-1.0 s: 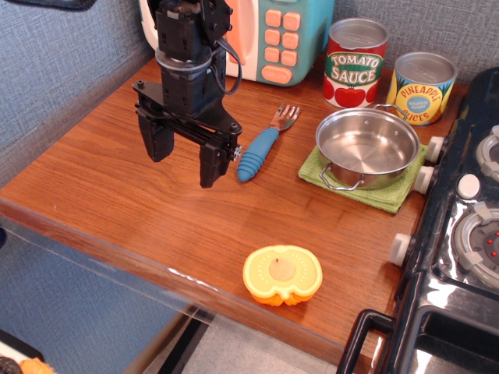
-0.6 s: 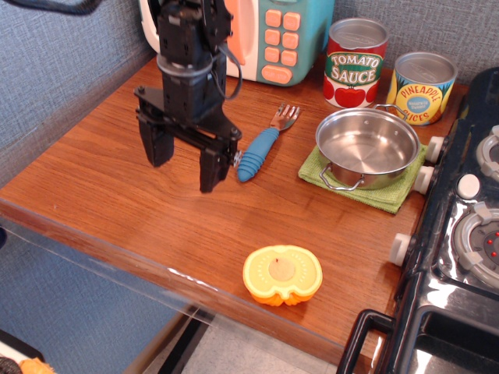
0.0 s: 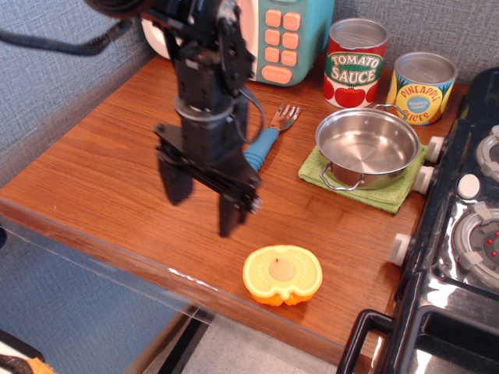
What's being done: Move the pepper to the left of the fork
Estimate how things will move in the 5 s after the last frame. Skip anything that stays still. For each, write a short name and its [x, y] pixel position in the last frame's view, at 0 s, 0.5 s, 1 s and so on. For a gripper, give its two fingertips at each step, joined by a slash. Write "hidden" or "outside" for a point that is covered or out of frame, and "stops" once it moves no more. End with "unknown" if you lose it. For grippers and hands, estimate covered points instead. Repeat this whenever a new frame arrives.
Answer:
orange toy pepper half: [282, 275] [282, 275] [282, 275] [265, 272] [260, 271] [260, 276] [264, 279] [270, 271] [258, 221] [214, 150] [181, 131]
black robot gripper: [177, 202]/[226, 235] [219, 230]/[266, 275] [247, 243]/[296, 287] [248, 245]/[294, 283] [243, 251]/[290, 288] [239, 258]/[288, 299] [239, 271]/[285, 309] [244, 279]/[279, 306] [233, 232]/[268, 252] [189, 166]/[228, 181] [154, 147]/[198, 159]

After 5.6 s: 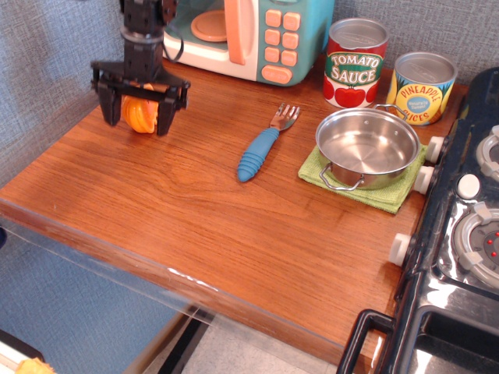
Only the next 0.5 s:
black robot gripper: [112, 124]/[162, 134] [118, 93]/[173, 107]

